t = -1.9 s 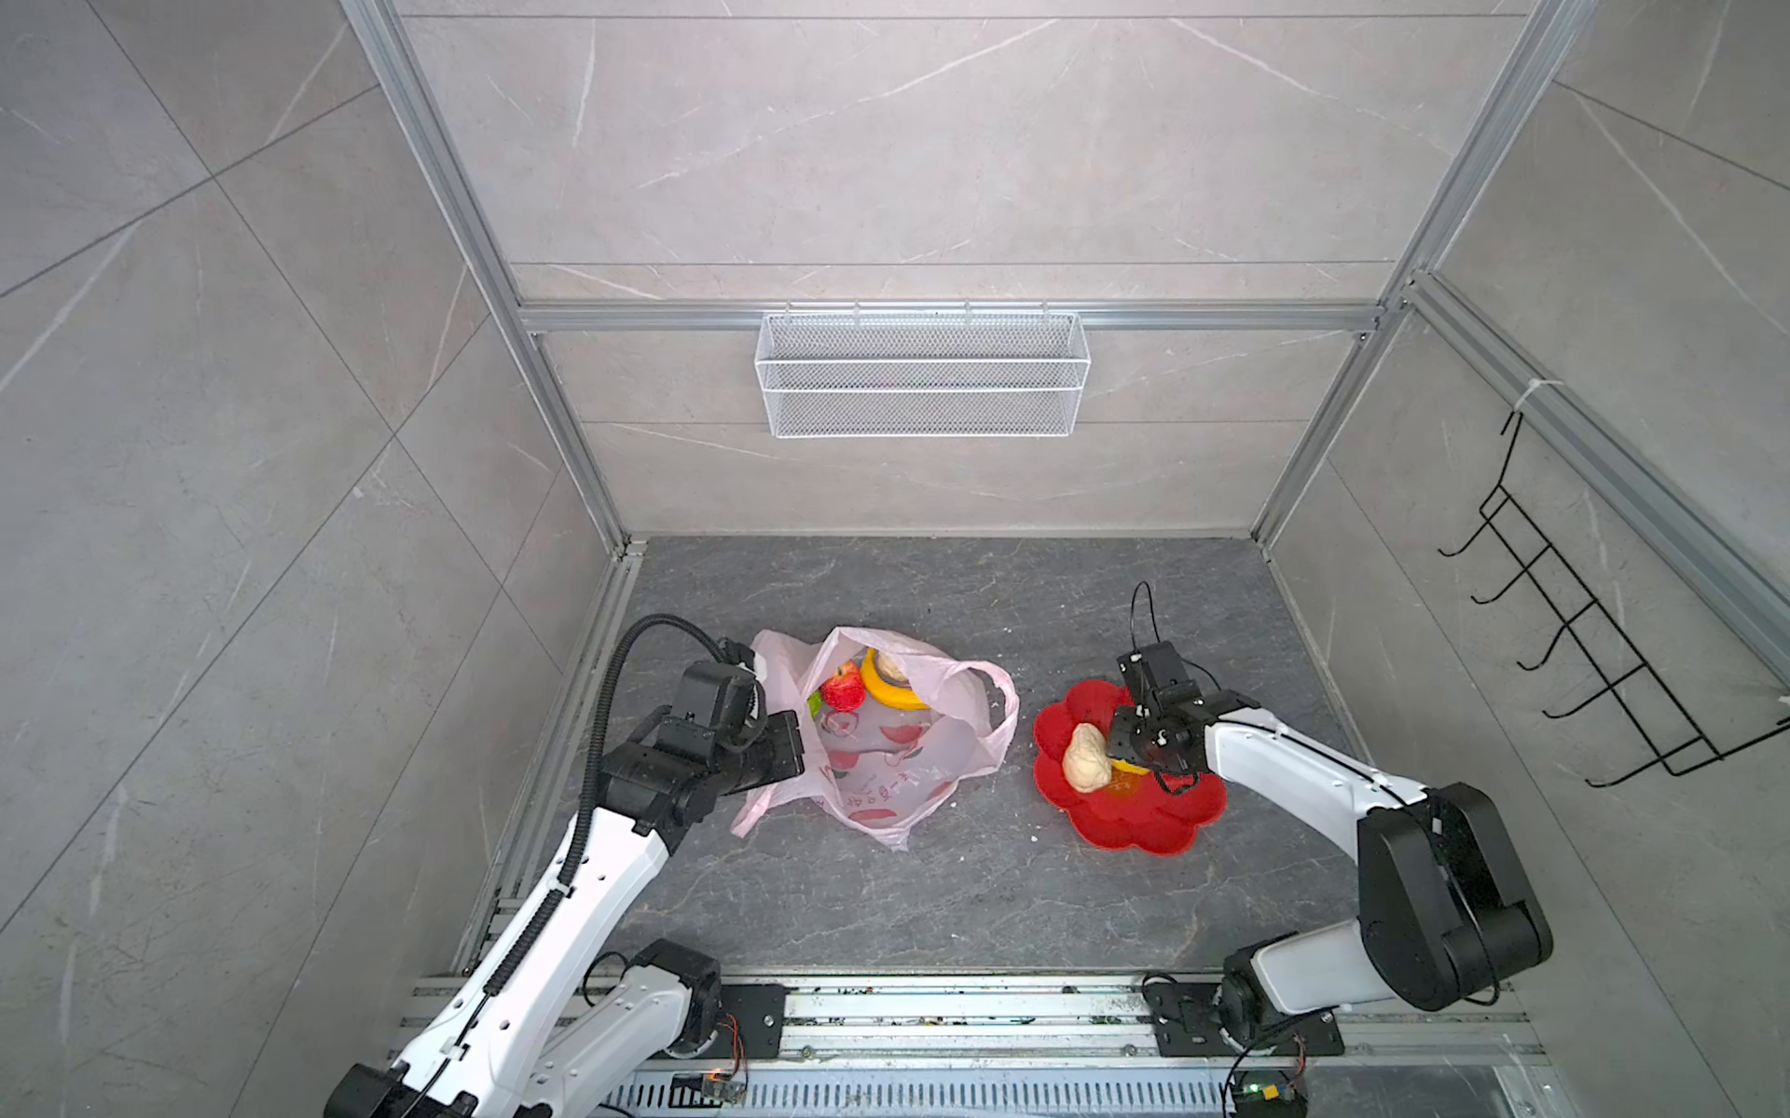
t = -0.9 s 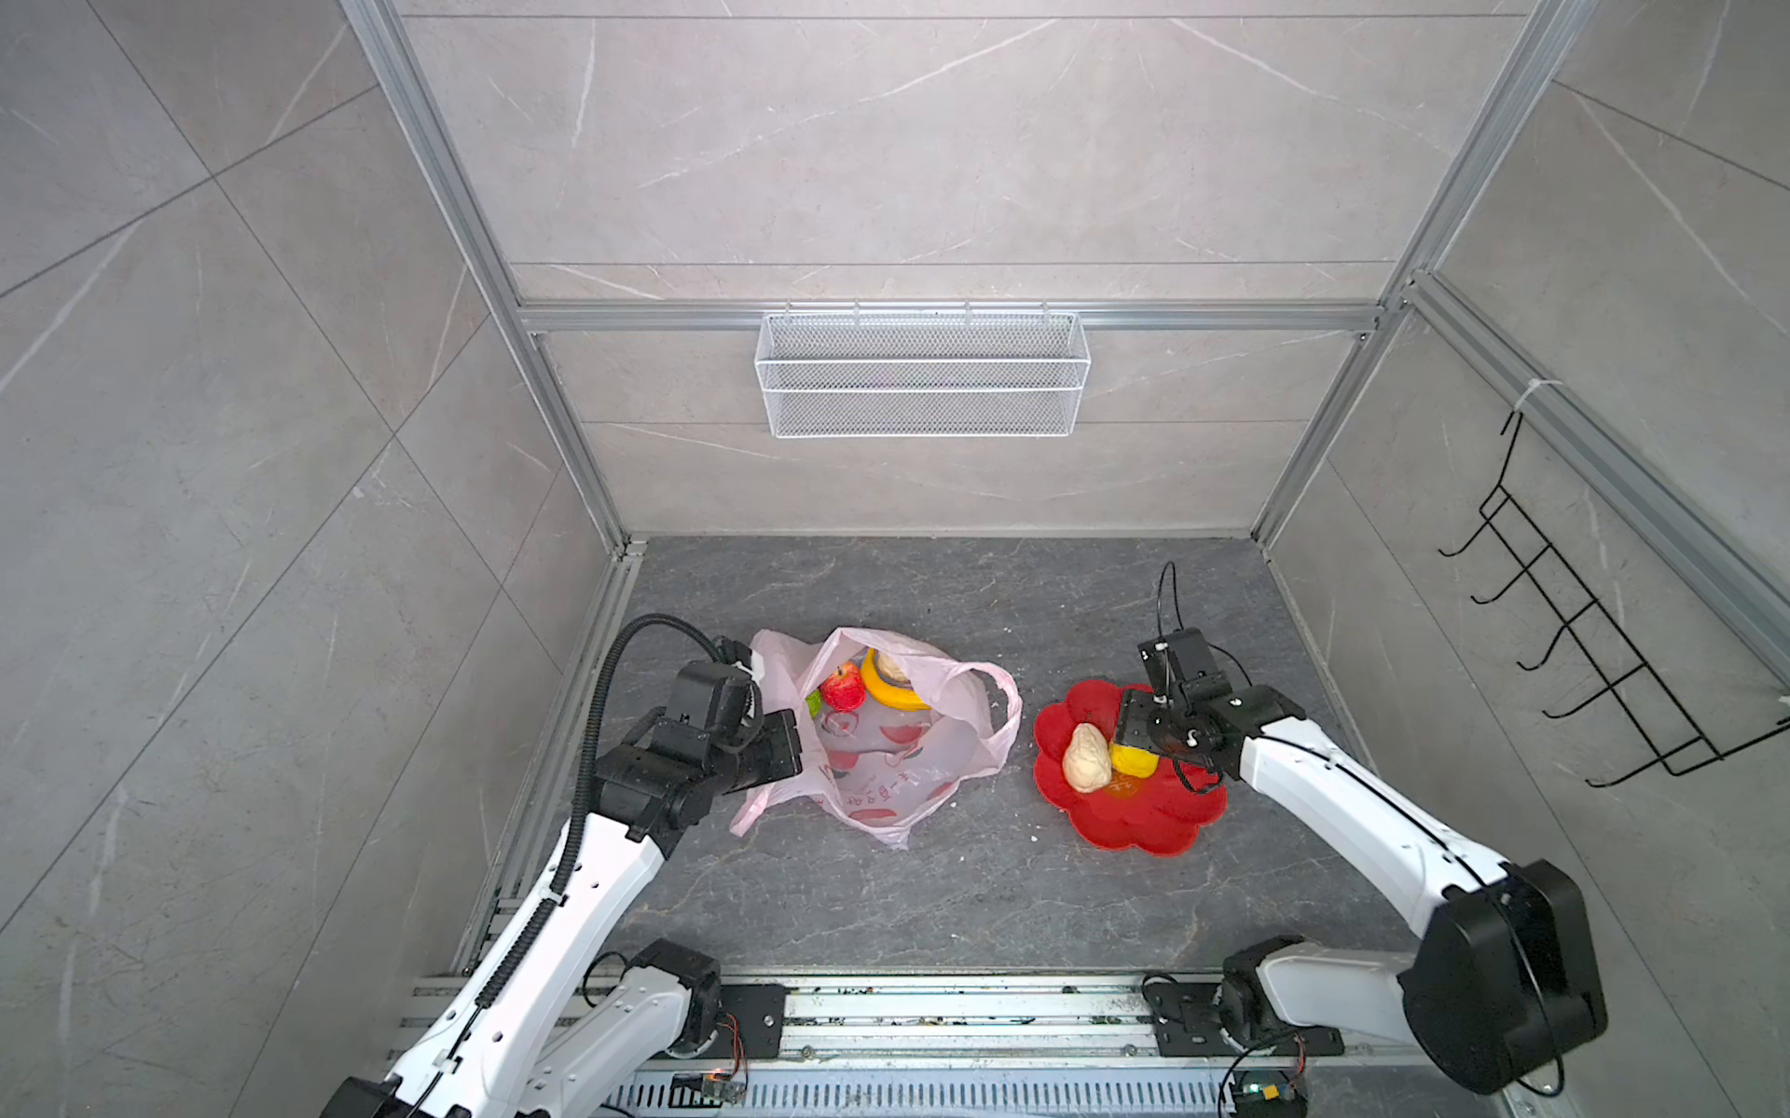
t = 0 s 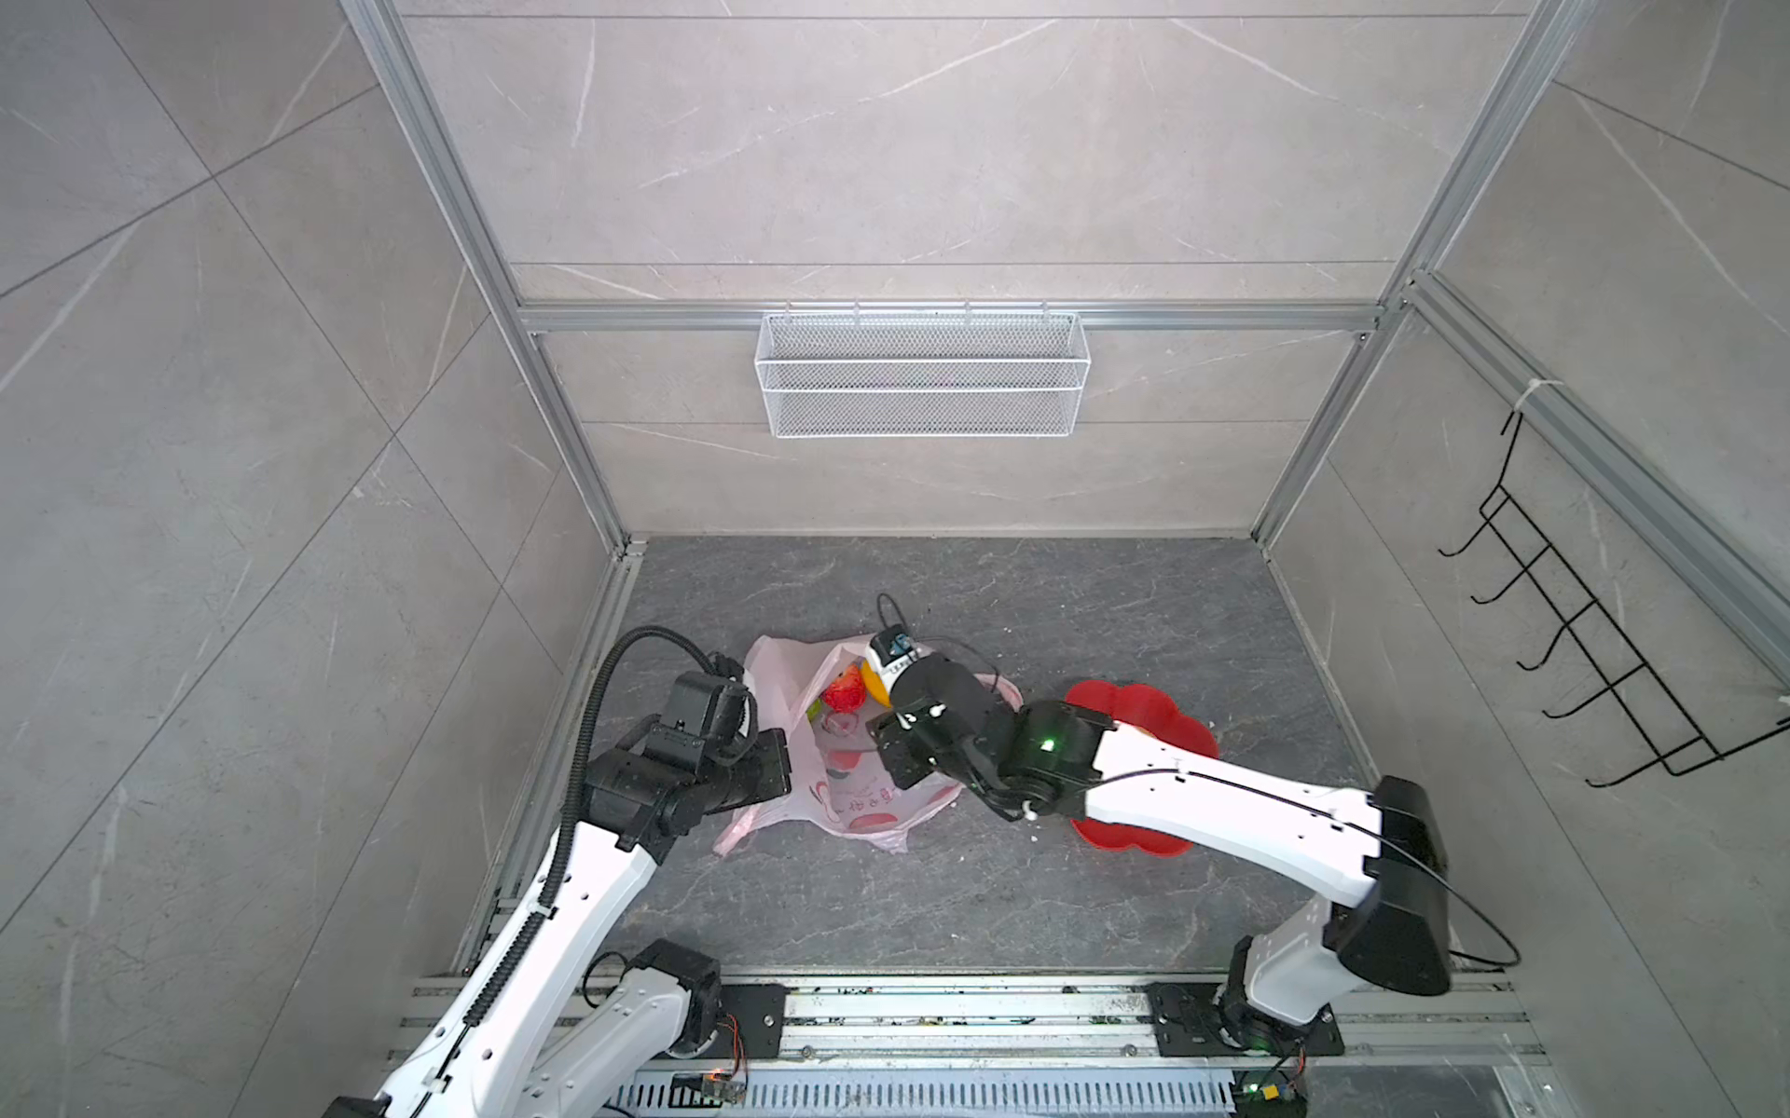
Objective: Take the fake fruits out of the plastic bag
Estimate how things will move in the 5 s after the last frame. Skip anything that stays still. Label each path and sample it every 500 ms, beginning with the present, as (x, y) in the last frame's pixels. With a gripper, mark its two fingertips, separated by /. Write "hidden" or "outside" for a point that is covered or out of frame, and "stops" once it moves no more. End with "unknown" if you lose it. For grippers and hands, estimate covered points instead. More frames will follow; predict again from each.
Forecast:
right gripper: (887, 771)/(870, 724) (833, 766)/(814, 713) (833, 755)/(819, 707) (833, 743)/(823, 699) (830, 727)/(824, 685) (826, 713)/(820, 674) (825, 705)/(817, 668) (827, 707)/(817, 668) (828, 704)/(818, 668) (830, 709)/(822, 675) (834, 727)/(827, 691)

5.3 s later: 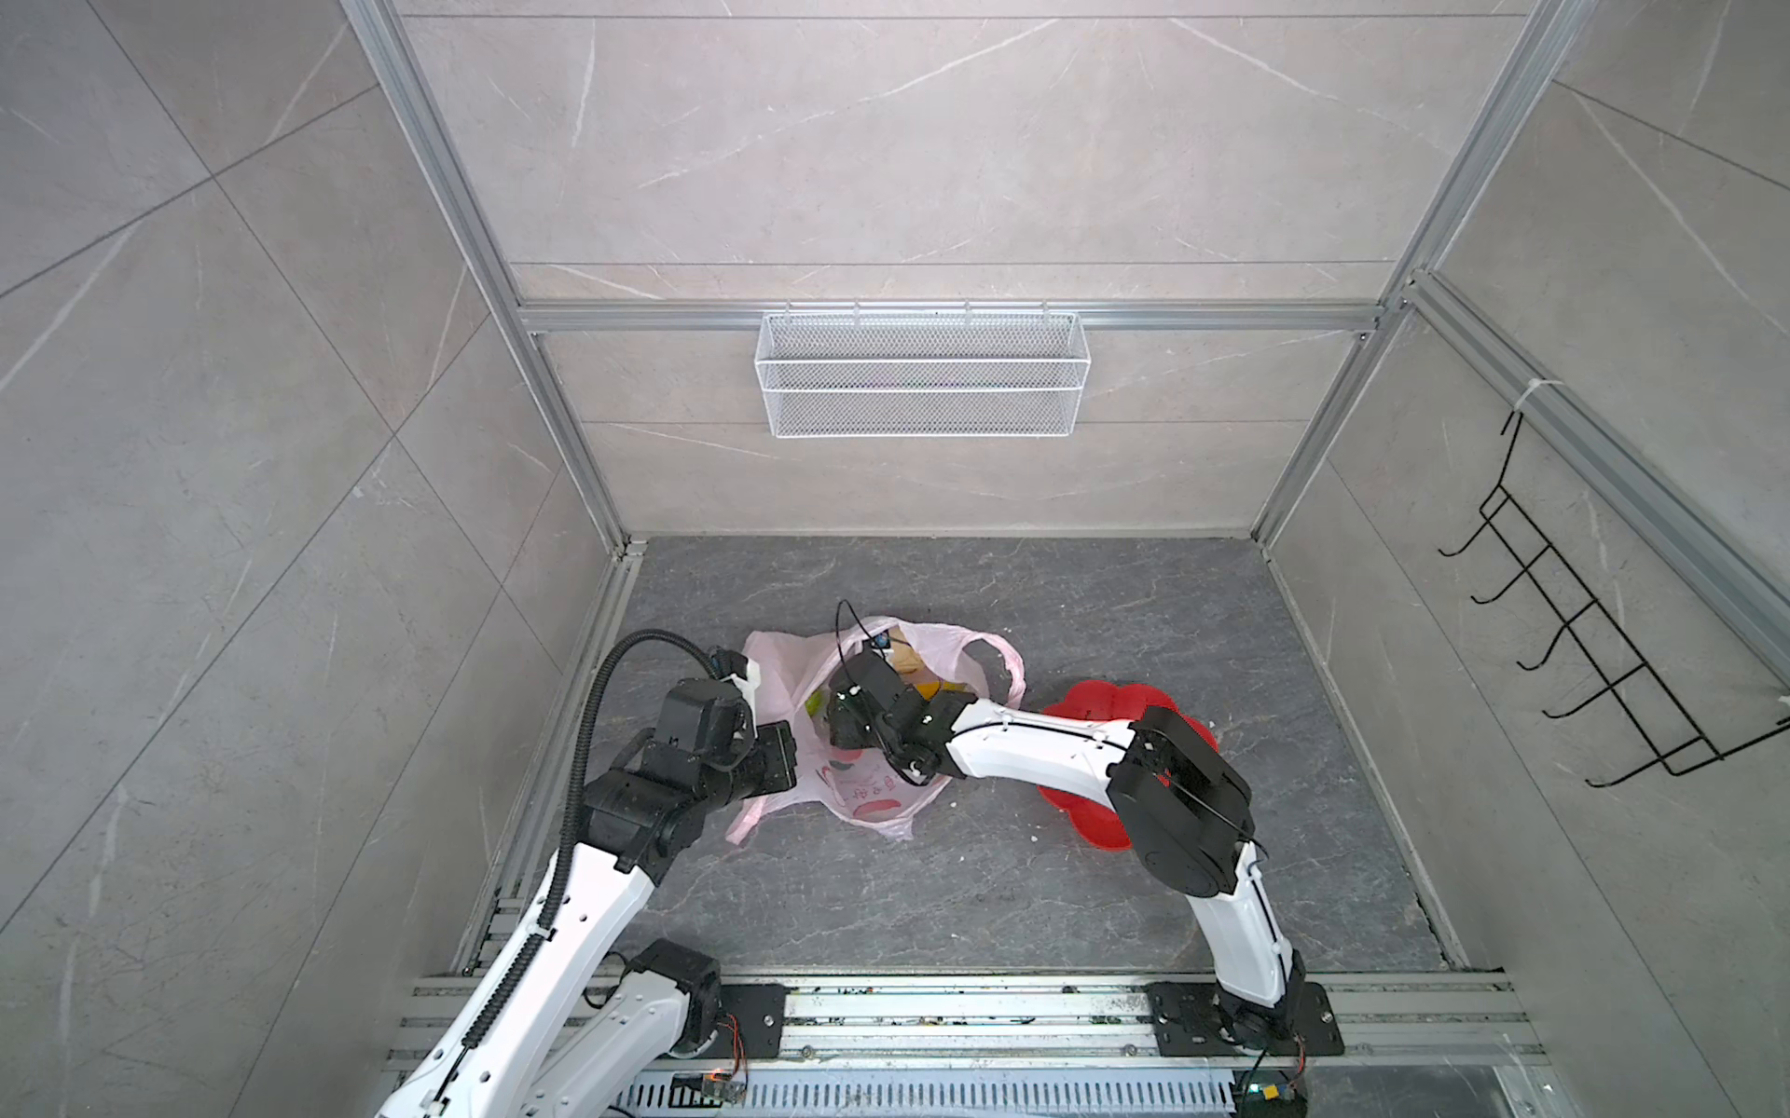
red apple: hidden (842, 721) (867, 690) (995, 650) (1085, 629) hidden hidden hidden hidden hidden hidden
right gripper: (836, 738)/(831, 702) (843, 750)/(838, 706) (864, 721)/(871, 677) (985, 680)/(1006, 641) (1104, 687)/(1127, 650) (1158, 747)/(1175, 710) (1164, 769)/(1180, 735) (1157, 769)/(1174, 735) stops

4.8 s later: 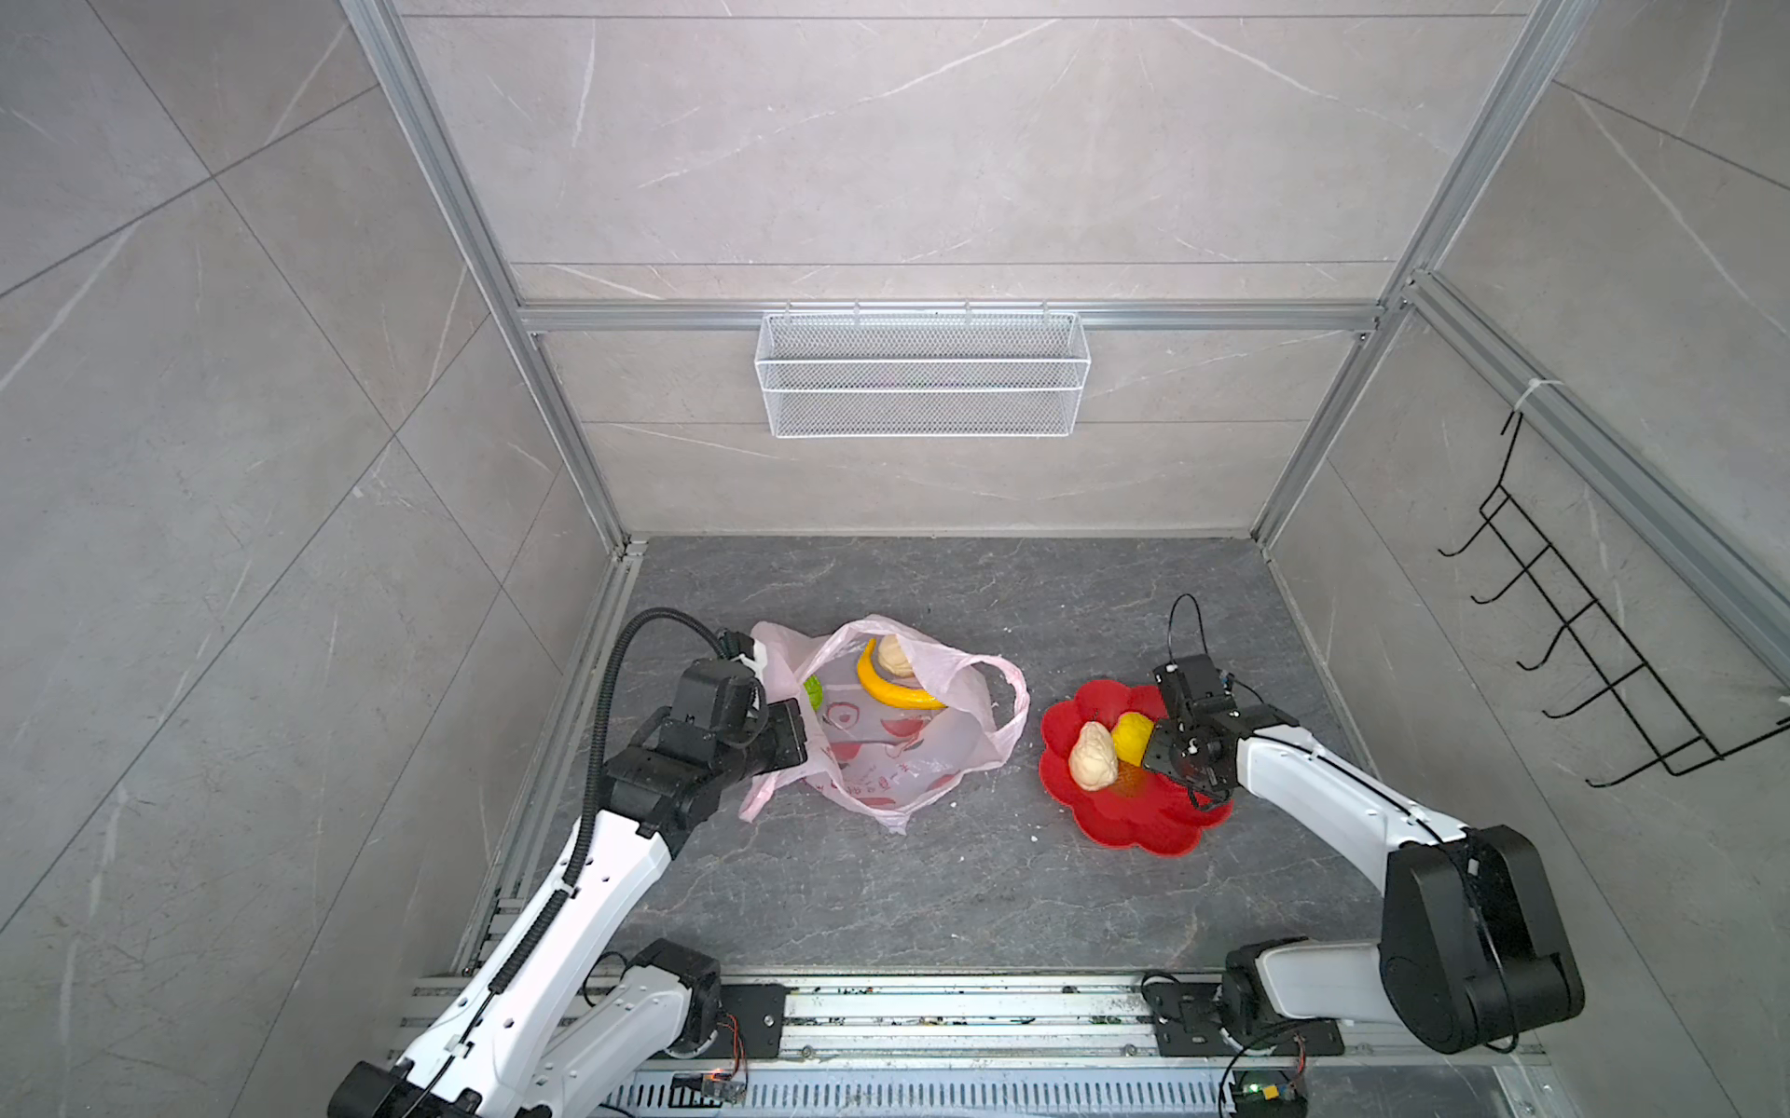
right gripper: (1150, 769)/(1166, 735) (1149, 769)/(1165, 734) (1148, 769)/(1164, 733) (1147, 769)/(1163, 732) (1144, 767)/(1160, 731) (1141, 766)/(1158, 729) (1138, 763)/(1155, 723) (1125, 750)/(1137, 706) (1054, 738)/(1054, 688) (912, 749)/(895, 699) (847, 755)/(828, 704)

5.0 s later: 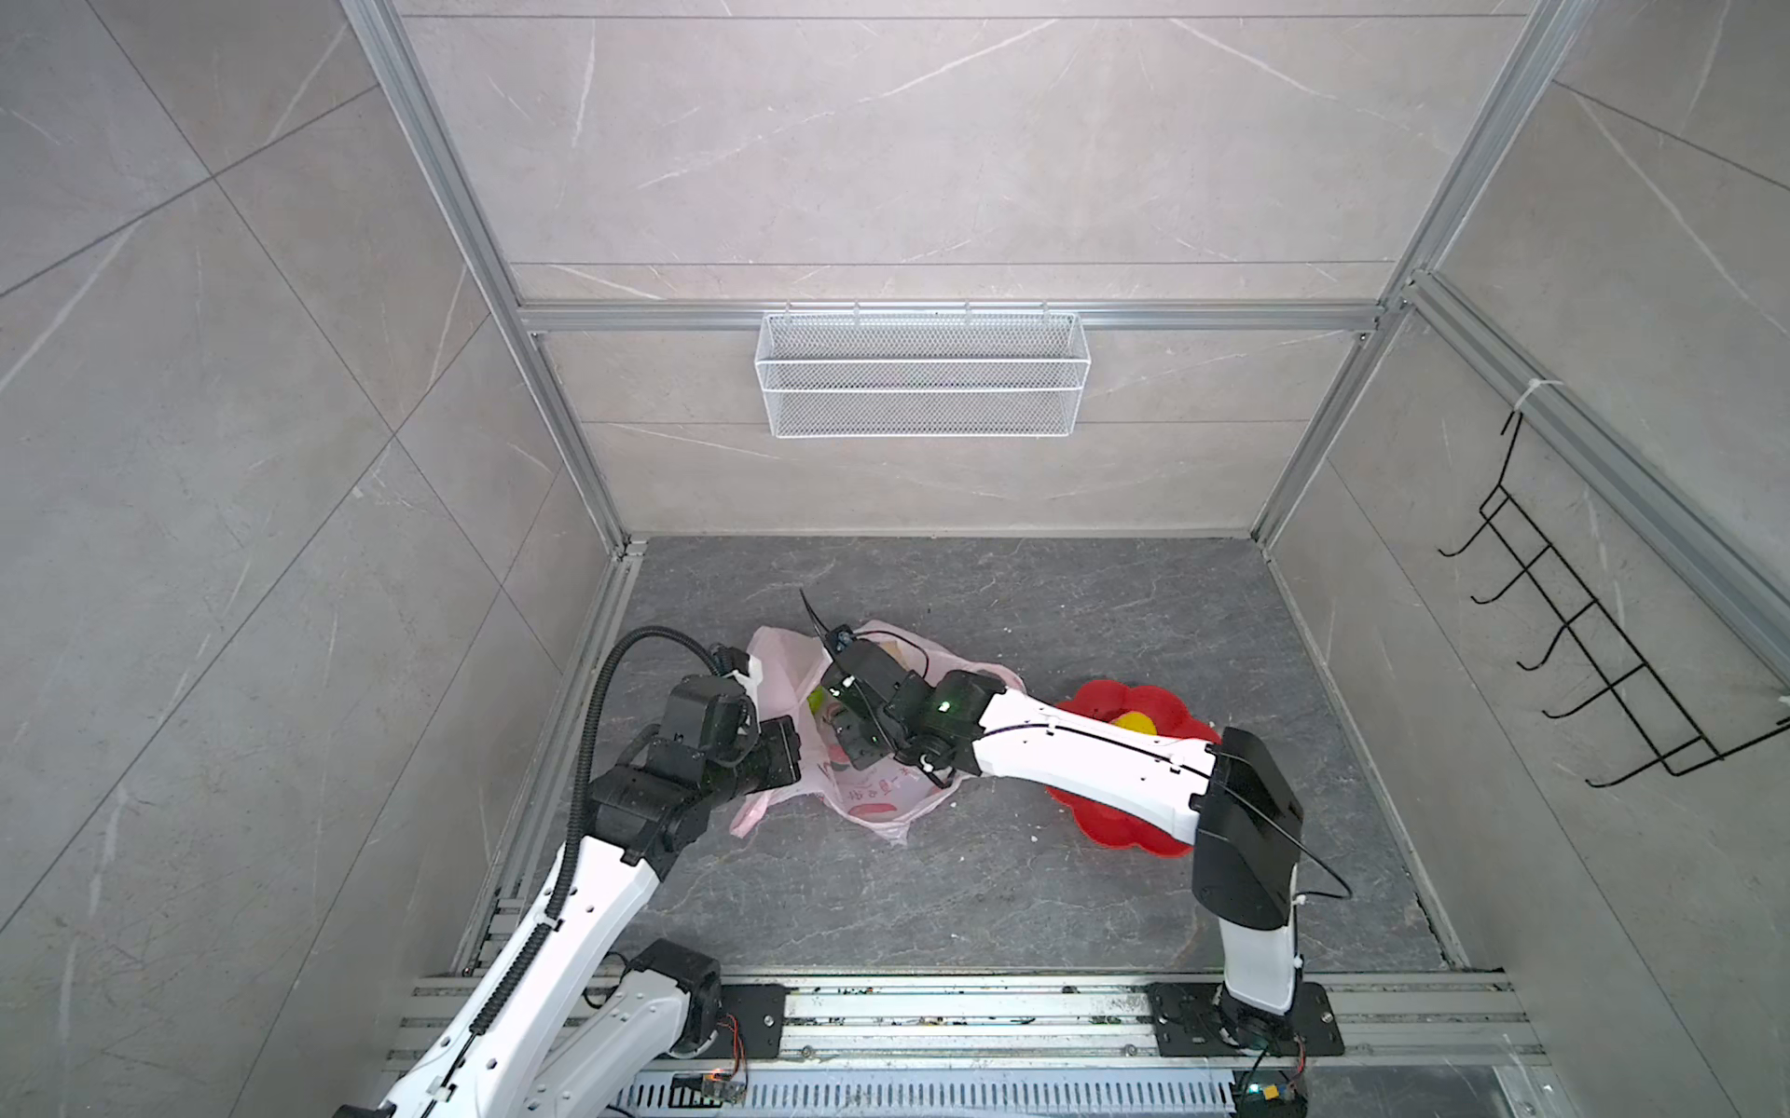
pink plastic bag: (875, 727) (874, 723) (873, 718) (873, 711) (873, 703) (873, 698) (876, 694) (878, 691) (876, 688) stops
left gripper: (794, 741)/(800, 749) (797, 736)/(803, 745) (800, 732)/(805, 741) (802, 735)/(808, 743) (805, 735)/(811, 743) (808, 735)/(813, 743) (810, 735)/(816, 743) (818, 737)/(823, 746) (826, 740)/(830, 749) stops
right gripper: (847, 755)/(828, 704) (850, 732)/(831, 685) (853, 710)/(833, 665) (855, 691)/(836, 649) (860, 674)/(845, 632) (865, 665)/(851, 623) (867, 659)/(853, 617) (865, 648)/(853, 606) (864, 641)/(853, 599) (857, 633)/(844, 591) (851, 625)/(837, 584)

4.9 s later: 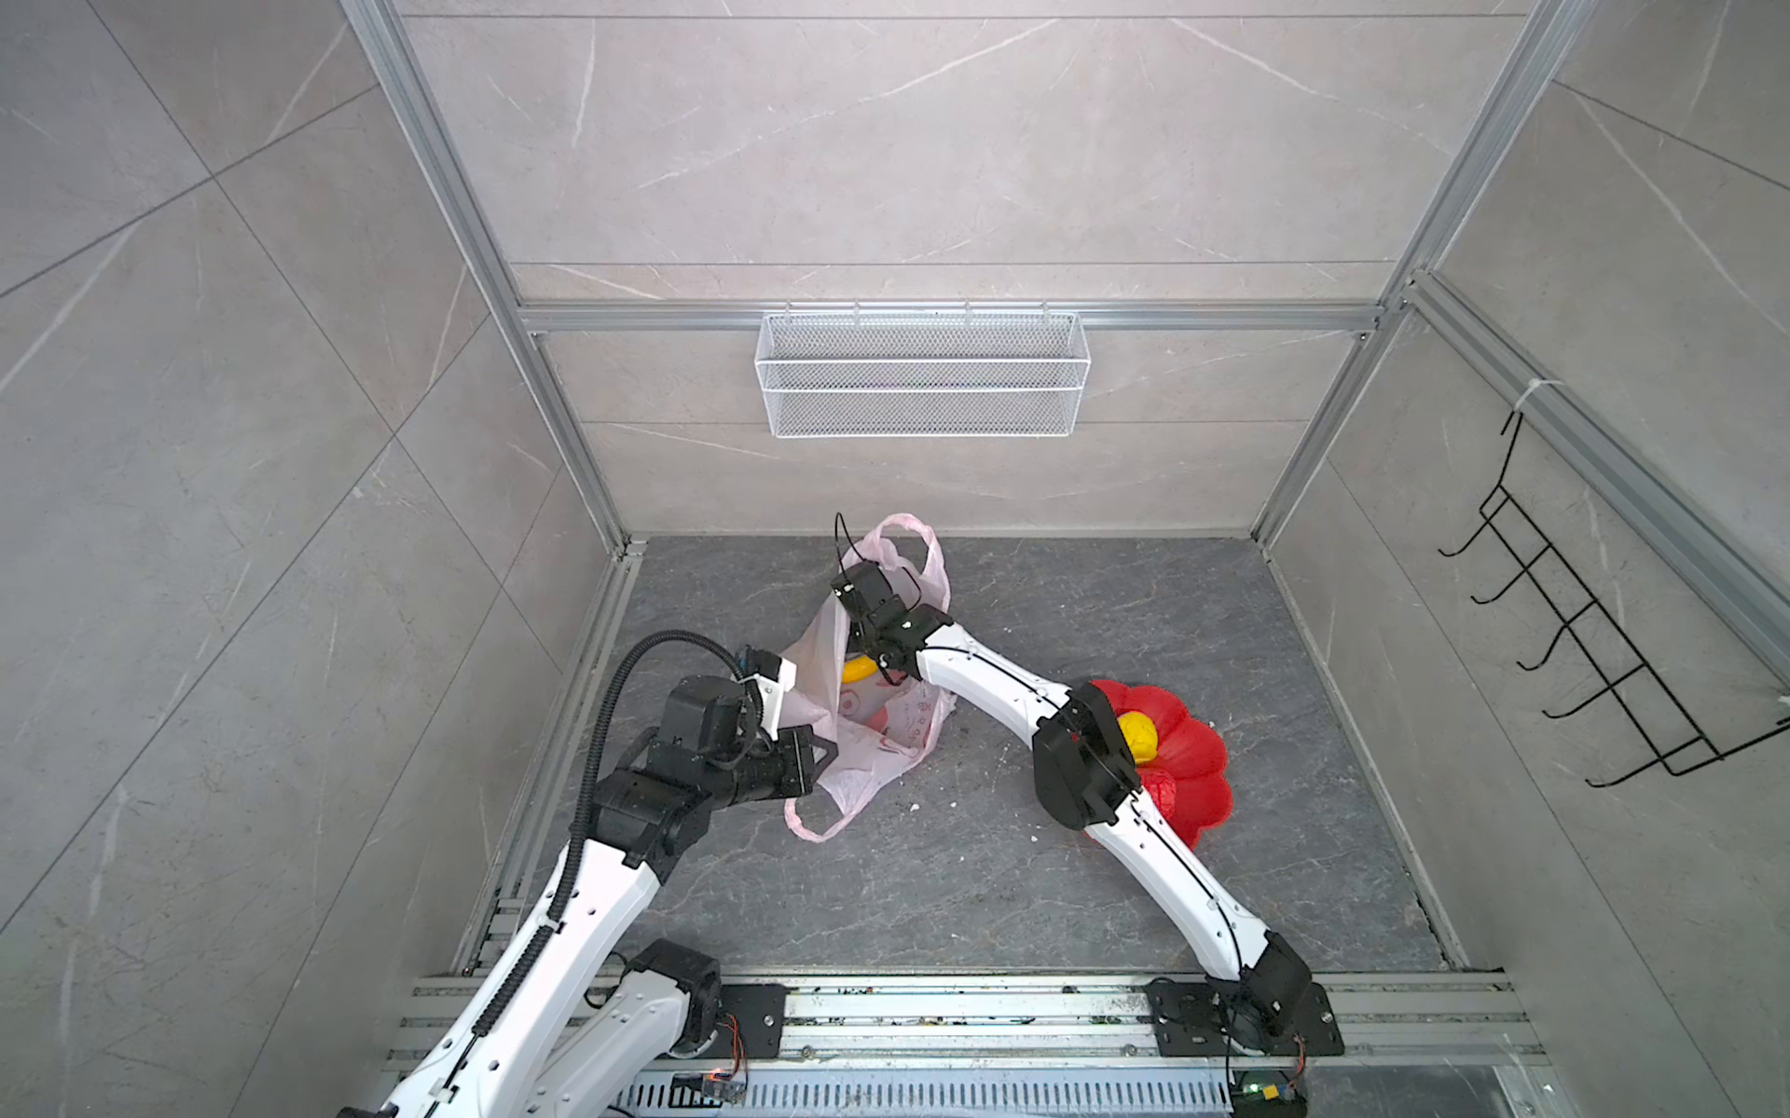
pink plastic bag: (867, 682) (867, 680) (867, 684) (866, 695) (870, 716) (878, 732) (875, 738) stops
yellow banana: (867, 662) (867, 662) (870, 670) (865, 690) (864, 718) hidden hidden hidden hidden hidden hidden
round beige fruit: hidden hidden hidden (884, 618) (915, 648) (951, 671) (951, 674) hidden hidden hidden hidden
left gripper: (833, 743)/(836, 752) (835, 743)/(838, 752) (832, 748)/(835, 756) (814, 758)/(817, 766) (792, 763)/(797, 771) (789, 718)/(794, 727) (787, 724)/(793, 732) (791, 742)/(797, 750) (789, 769)/(794, 777) stops
right gripper: (850, 626)/(836, 584) (852, 622)/(840, 582) (858, 635)/(846, 593) (863, 693)/(853, 650) (873, 757)/(856, 718) (875, 791)/(853, 749) (865, 789)/(841, 747) (865, 790)/(838, 748) (878, 780)/(850, 735) (861, 776)/(845, 730) (847, 771)/(839, 724)

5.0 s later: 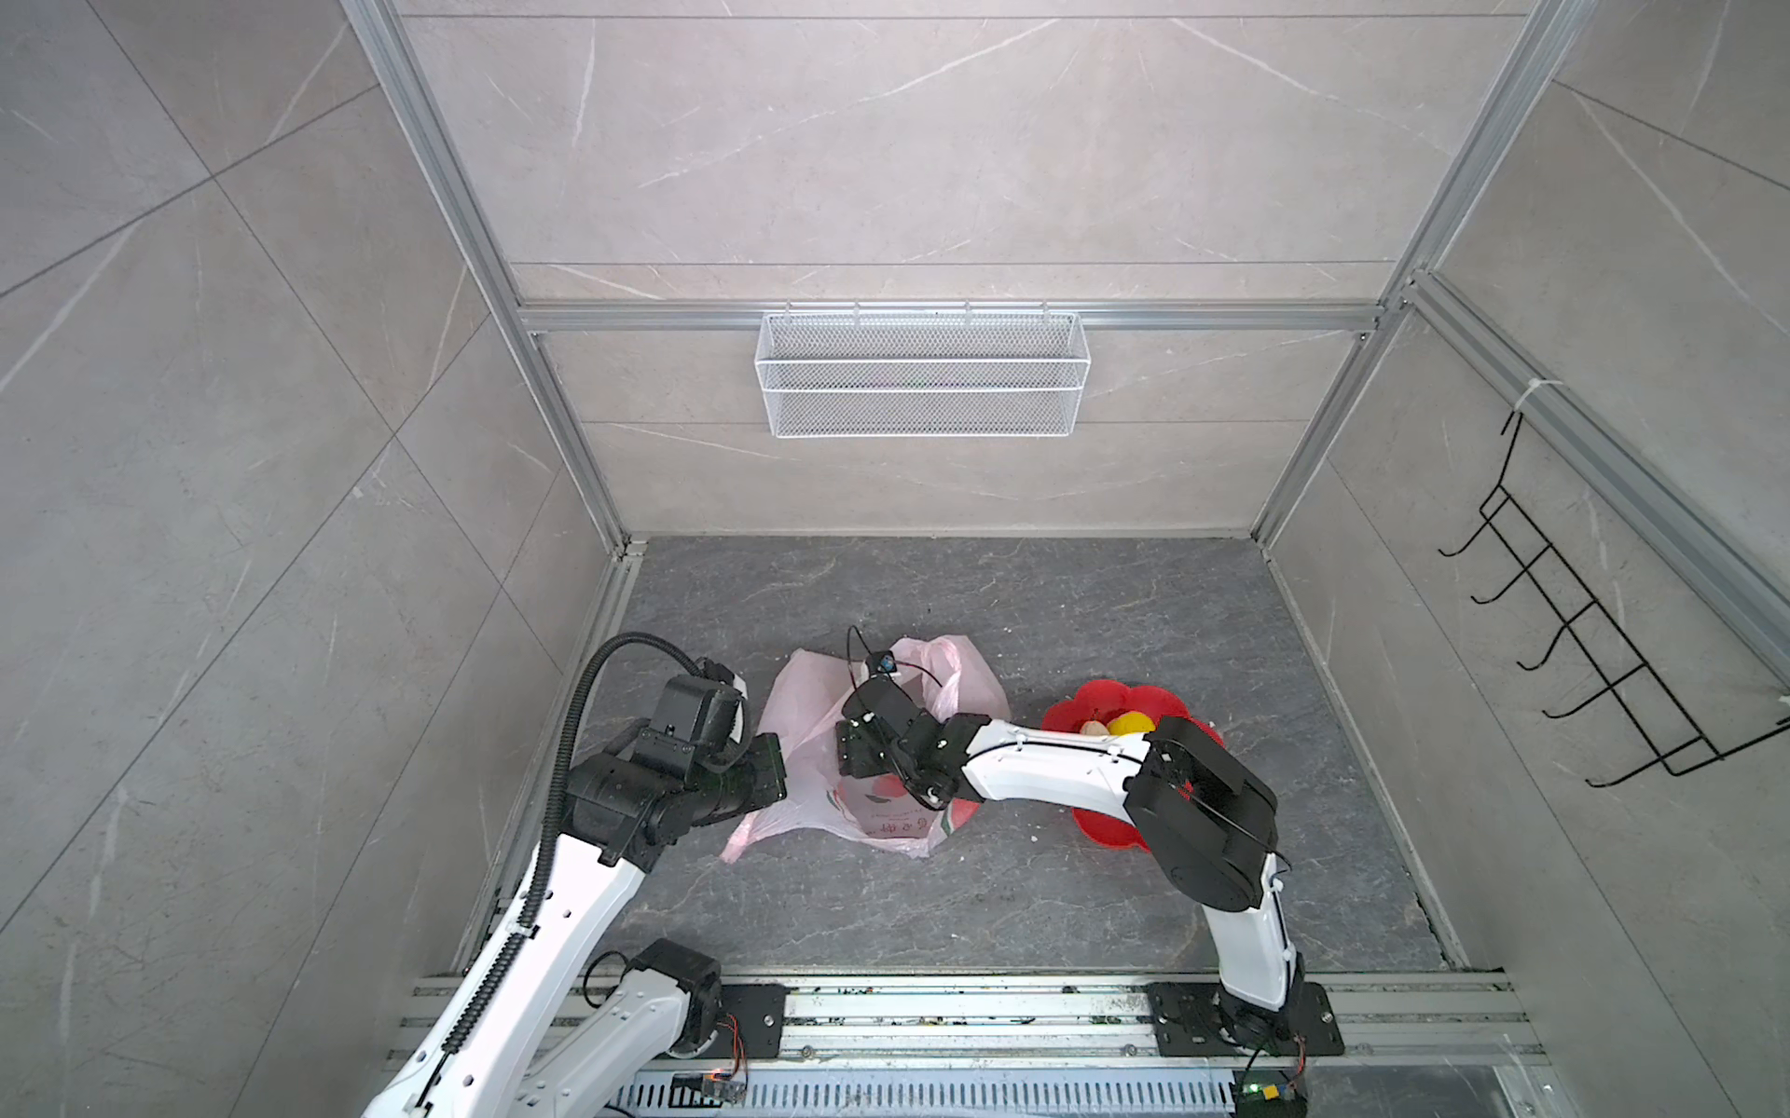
pink plastic bag: (870, 746) (867, 746) (862, 743) (856, 741) (853, 739) (853, 736) (853, 733) (853, 728) (855, 709) stops
green fruit: (850, 743) hidden hidden (822, 749) (822, 749) (826, 746) (830, 741) (837, 732) (844, 732) (847, 720) (889, 677)
left gripper: (780, 760)/(786, 769) (778, 766)/(783, 774) (780, 771)/(786, 780) (784, 775)/(790, 784) (786, 779)/(792, 787) (784, 778)/(790, 787) (783, 777)/(789, 785) (788, 757)/(793, 765) (798, 700)/(803, 709) (802, 683)/(808, 692) (801, 681)/(807, 689)
right gripper: (847, 771)/(839, 724) (831, 766)/(831, 721) (817, 755)/(828, 713) (813, 751)/(826, 717) (811, 747)/(828, 722) (811, 743)/(834, 726) (813, 739)/(838, 725) (832, 742)/(830, 710) (847, 743)/(832, 707) (852, 731)/(833, 695) (899, 693)/(878, 653)

